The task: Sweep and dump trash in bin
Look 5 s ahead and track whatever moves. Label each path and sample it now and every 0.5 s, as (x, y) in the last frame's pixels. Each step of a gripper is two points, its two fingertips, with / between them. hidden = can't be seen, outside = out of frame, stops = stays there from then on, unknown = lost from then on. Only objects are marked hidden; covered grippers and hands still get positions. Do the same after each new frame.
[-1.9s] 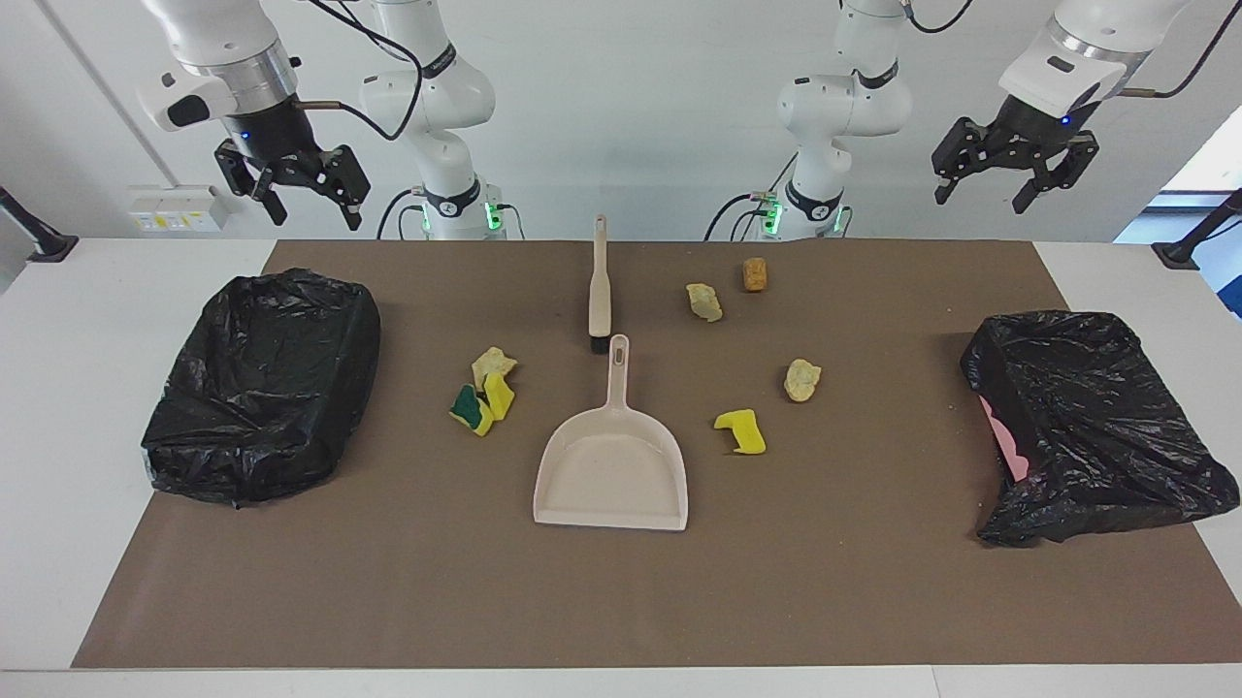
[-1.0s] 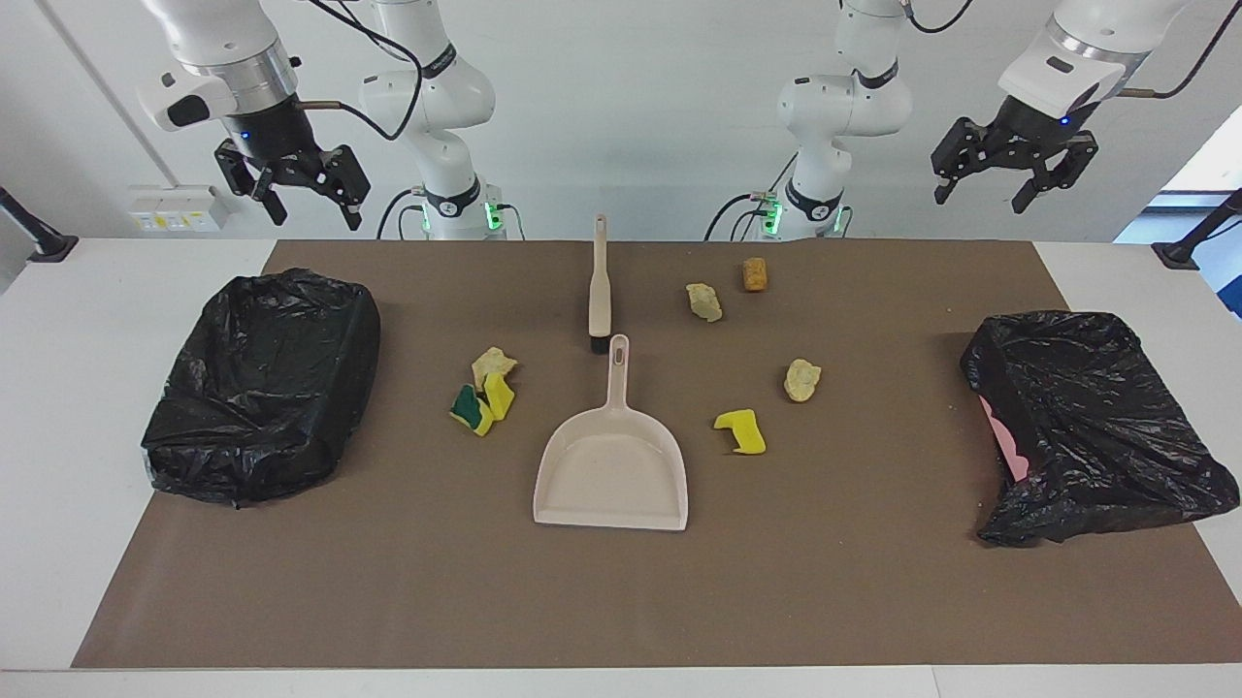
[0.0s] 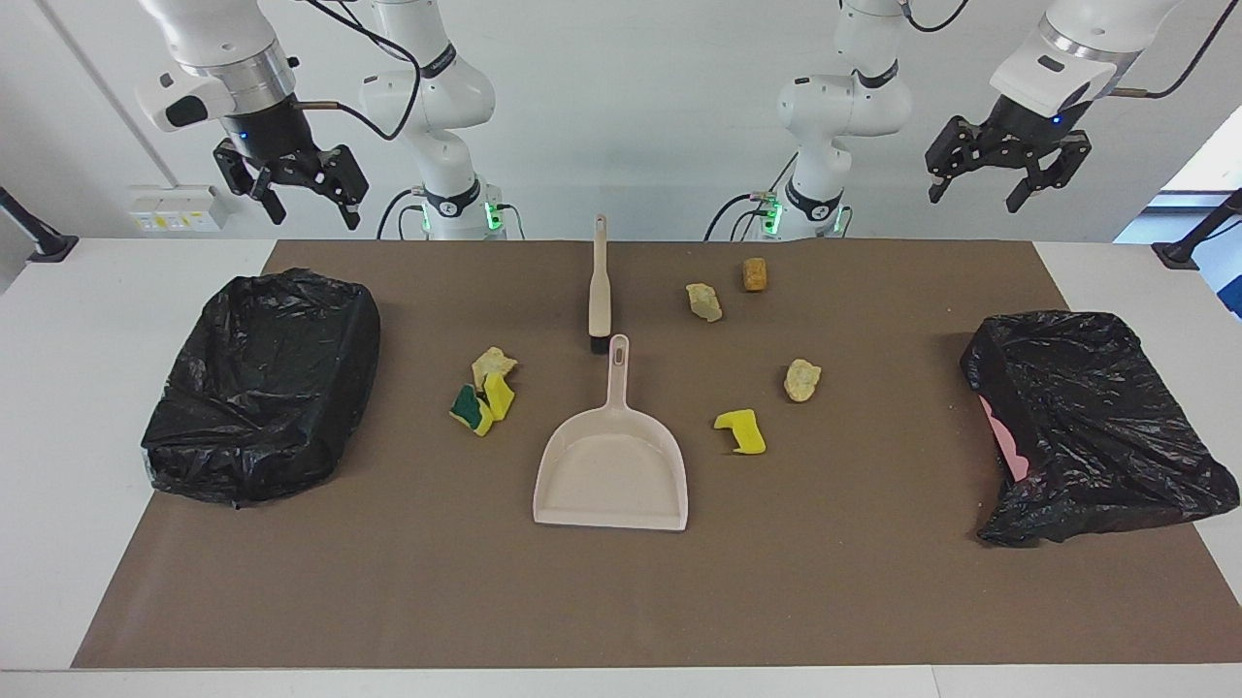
robot's left gripper: (939, 198)/(1011, 206) (921, 193)/(993, 202) (896, 190)/(966, 200) (848, 194)/(916, 204) (804, 205)/(869, 212) (751, 219)/(813, 226) (726, 226)/(786, 234) (714, 227)/(773, 236) (684, 231)/(741, 239) (644, 227)/(697, 233) (593, 230)/(640, 235)

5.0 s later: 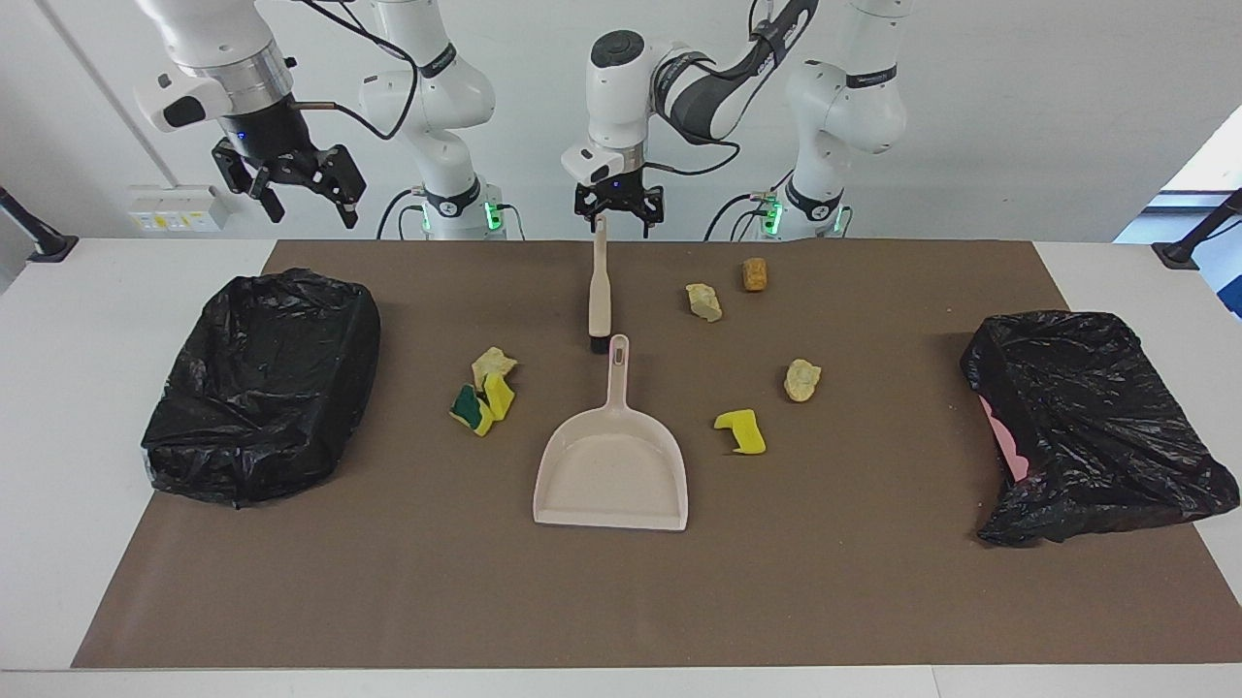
beige hand brush: (600, 289) (600, 289) (600, 289) (593, 292) (607, 285) (657, 259) (711, 243) (755, 237) (768, 243) (760, 250) (759, 268)
robot's left gripper: (595, 230)/(643, 235) (580, 228)/(625, 234) (574, 241)/(618, 245) (588, 247)/(609, 248) (601, 244)/(614, 245) (644, 208)/(657, 205) (673, 205)/(684, 197) (701, 207)/(709, 197) (705, 222)/(712, 211) (694, 230)/(699, 219) (698, 260)/(702, 248)
robot's right gripper: (282, 218)/(350, 224) (282, 218)/(350, 224) (282, 218)/(350, 224) (282, 218)/(350, 224) (282, 218)/(350, 224) (282, 218)/(350, 224) (282, 218)/(350, 224) (291, 218)/(360, 223) (322, 243)/(391, 245) (418, 308)/(484, 308) (526, 336)/(586, 342)

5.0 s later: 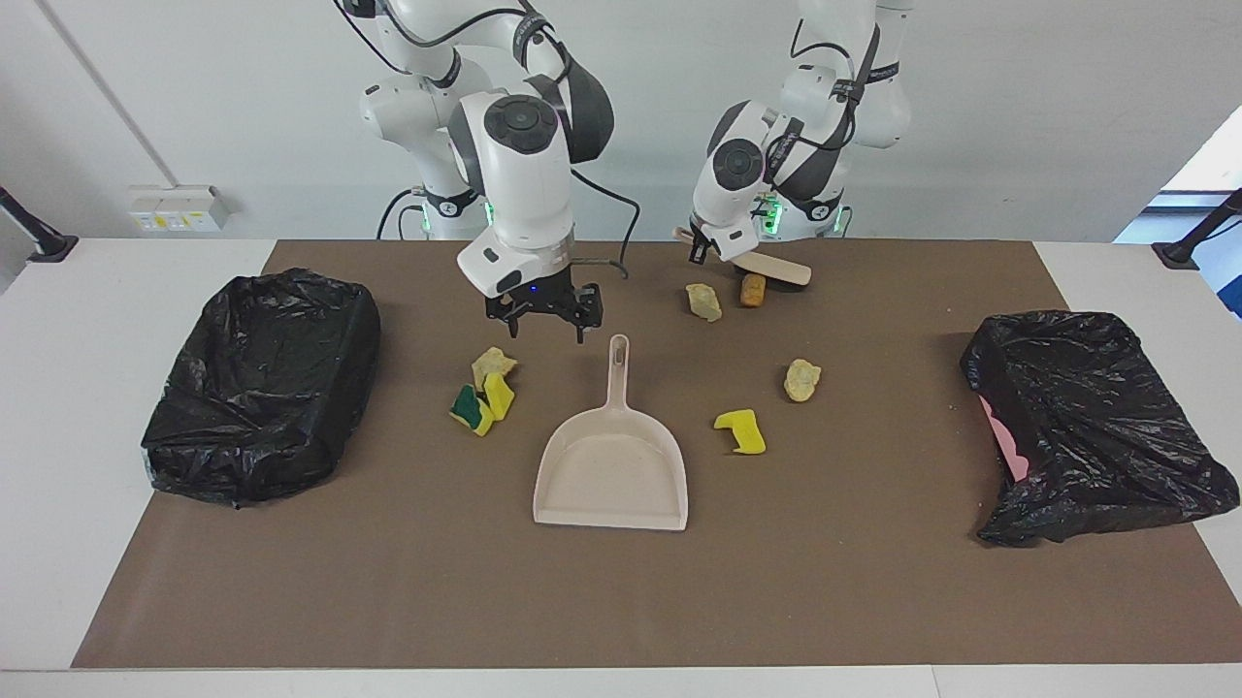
beige hand brush: (757, 264) (776, 307) (793, 326) (792, 325) (760, 293) (728, 265) (690, 253) (671, 258) (699, 307) (725, 341) (742, 315)
beige dustpan: (611, 458) (611, 458) (611, 458) (610, 461) (607, 471) (603, 468) (587, 434) (574, 409) (574, 400) (594, 391) (611, 391)
brown bread roll: (753, 289) (755, 323) (753, 332) (751, 337) (751, 335) (751, 334) (751, 334) (751, 334) (758, 345) (775, 376) (774, 378)
pale croissant-like piece: (702, 301) (702, 301) (702, 301) (702, 301) (702, 301) (702, 301) (702, 301) (705, 306) (722, 336) (746, 379) (745, 380)
robot's left gripper: (697, 256)/(701, 244) (717, 304)/(719, 291) (734, 343)/(735, 330) (743, 315)/(746, 301) (714, 279)/(718, 266) (671, 258)/(674, 245) (626, 241)/(629, 229) (611, 253)/(613, 241) (650, 321)/(649, 309) (669, 351)/(668, 338) (678, 300)/(682, 287)
robot's right gripper: (520, 335)/(580, 340) (565, 349)/(622, 354) (595, 364)/(647, 369) (598, 367)/(642, 371) (607, 377)/(625, 380) (565, 375)/(584, 371) (504, 361)/(519, 349) (473, 382)/(481, 366) (480, 381)/(487, 365) (503, 376)/(508, 360) (523, 375)/(528, 360)

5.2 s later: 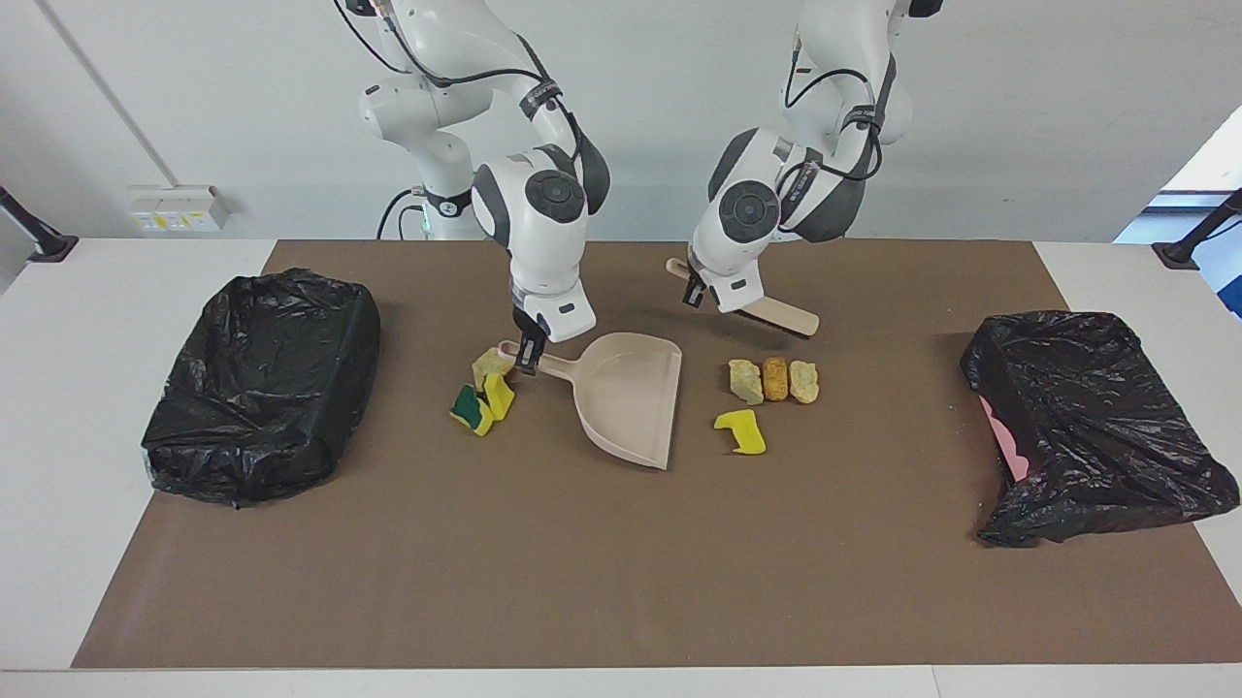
beige hand brush: (751, 304) (802, 320) (781, 348) (713, 351) (686, 340) (730, 343) (782, 392) (780, 431) (731, 400) (711, 373) (723, 359)
beige dustpan: (617, 392) (636, 392) stops
brown bread roll: (774, 378) (774, 378) (756, 386) (691, 397) (659, 405) (654, 409) (652, 409) (652, 401) (652, 399) (637, 397) (628, 397)
pale croissant-like piece: (745, 380) (745, 380) (727, 382) (680, 371) (648, 375) (646, 378) (645, 378) (643, 370) stops
pale rounded pastry piece: (803, 382) (803, 382) (783, 395) (718, 421) (707, 421) (708, 417) (708, 417) (708, 417) (692, 397) (679, 385) (675, 385)
yellow sponge piece: (741, 430) (741, 430) (741, 430) (721, 456) (724, 461) (724, 461) (724, 461) (724, 461) (685, 440) (668, 429) (662, 428)
robot's left gripper: (691, 290)/(697, 277) (748, 292)/(757, 281) (735, 309)/(746, 301) (682, 304)/(696, 302) (654, 289)/(668, 289) (721, 274)/(736, 276) (773, 325)/(787, 327) (790, 379)/(805, 383) (753, 351)/(767, 357) (714, 309)/(728, 313) (714, 306)/(728, 307)
robot's right gripper: (529, 373)/(534, 358) (551, 377)/(555, 362) (564, 371)/(569, 357) stops

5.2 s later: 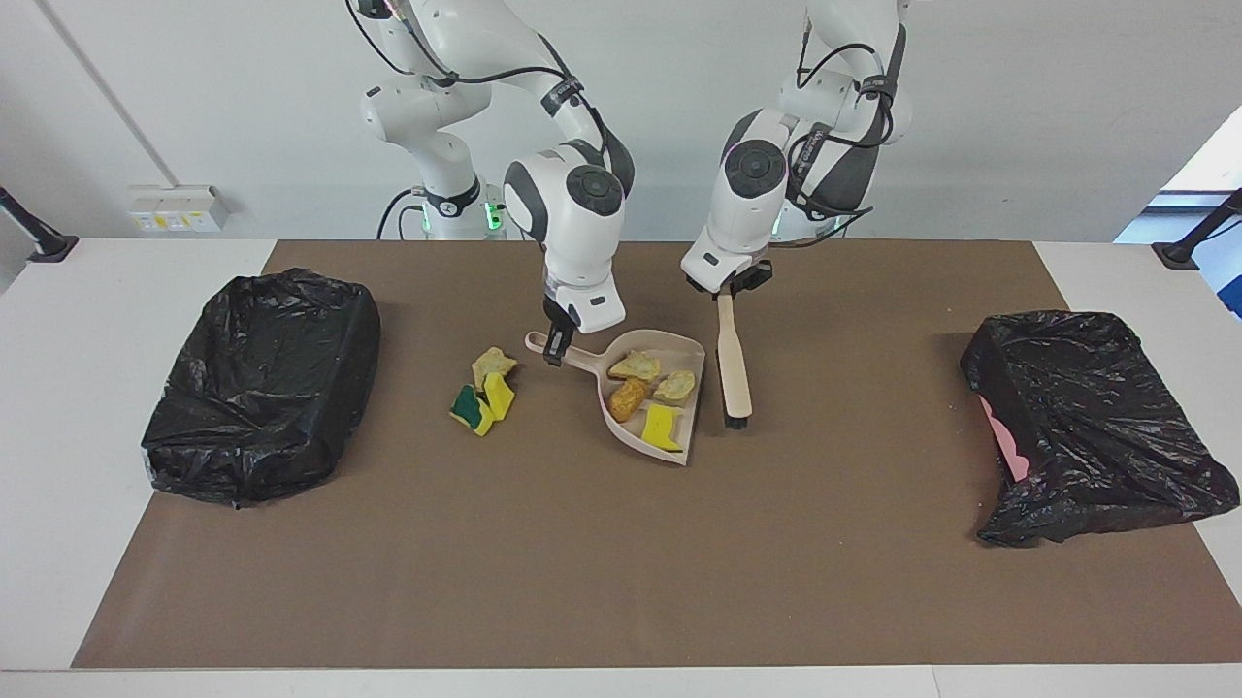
beige hand brush: (732, 357) (722, 330) (688, 276) (666, 258) (660, 257) (653, 258) stops
beige dustpan: (640, 388) (578, 374) (448, 343) (301, 314) (212, 321) (195, 332) (196, 325) (184, 308) (188, 311) (180, 303) (167, 288)
brown bread roll: (627, 397) (556, 384) (423, 352) (279, 326) (198, 335) (206, 348) (244, 343) (239, 322) (247, 325) (256, 318) (261, 309)
pale croissant-like piece: (635, 366) (572, 351) (446, 316) (298, 290) (212, 300) (209, 312) (236, 310) (223, 293) (225, 299) (230, 296) (253, 306)
pale rounded pastry piece: (675, 386) (613, 374) (488, 341) (344, 308) (263, 313) (268, 327) (318, 332) stops
yellow sponge piece: (662, 429) (589, 417) (458, 385) (318, 349) (244, 352) (248, 362) (276, 353) (289, 343) (292, 345) (282, 344) (264, 346)
robot's left gripper: (715, 298)/(729, 297) (701, 276)/(715, 274) (670, 233)/(683, 232) (650, 222)/(663, 221) (646, 218)/(658, 217) (638, 222)/(649, 221) (624, 228)/(658, 226) (651, 254)/(704, 260) (736, 259)/(797, 266) (856, 234)/(924, 242) (932, 214)/(1003, 222)
robot's right gripper: (555, 364)/(560, 350) (477, 341)/(486, 326) (335, 305)/(348, 290) (162, 279)/(174, 264) (76, 308)/(85, 292) (68, 326)/(71, 309) (65, 336)/(61, 320) (49, 314)/(43, 298) (66, 313)/(59, 299) (53, 291)/(45, 278) (37, 271)/(31, 257)

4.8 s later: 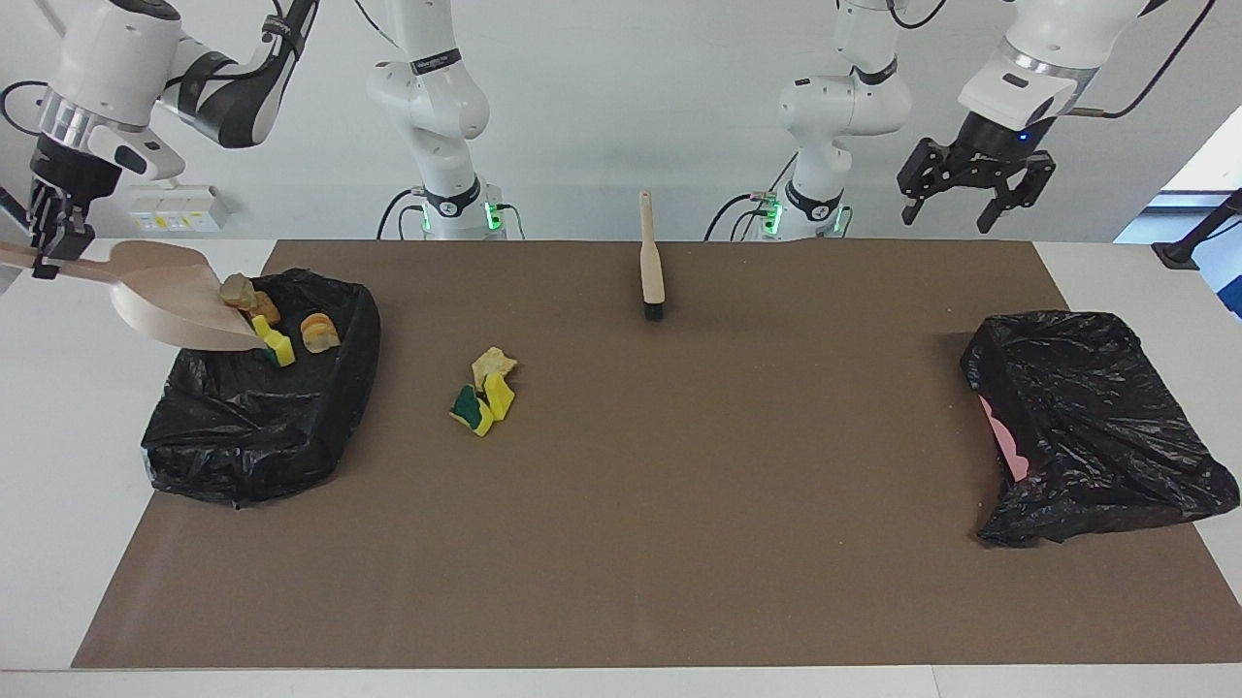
beige dustpan: (167, 293) (168, 281) (236, 288) (350, 319) (458, 361) (543, 402) (611, 433) (655, 463) (668, 477) stops
pale croissant-like piece: (239, 293) (276, 328) (287, 339) stops
yellow sponge piece: (274, 341) (249, 355) stops
robot's left gripper: (912, 220)/(982, 227) (950, 215)/(1021, 227) (950, 210)/(1022, 225) (952, 212)/(1025, 226) (953, 211)/(1027, 225) (954, 210)/(1028, 223) stops
robot's right gripper: (43, 276)/(36, 262) (25, 254)/(23, 240) (97, 248)/(101, 234) (240, 267)/(252, 255) (361, 292)/(379, 283) (480, 316)/(499, 310) (578, 335)/(598, 334) (642, 373)/(661, 372) (647, 388)/(665, 387) (634, 357)/(688, 355) (615, 283)/(671, 279)

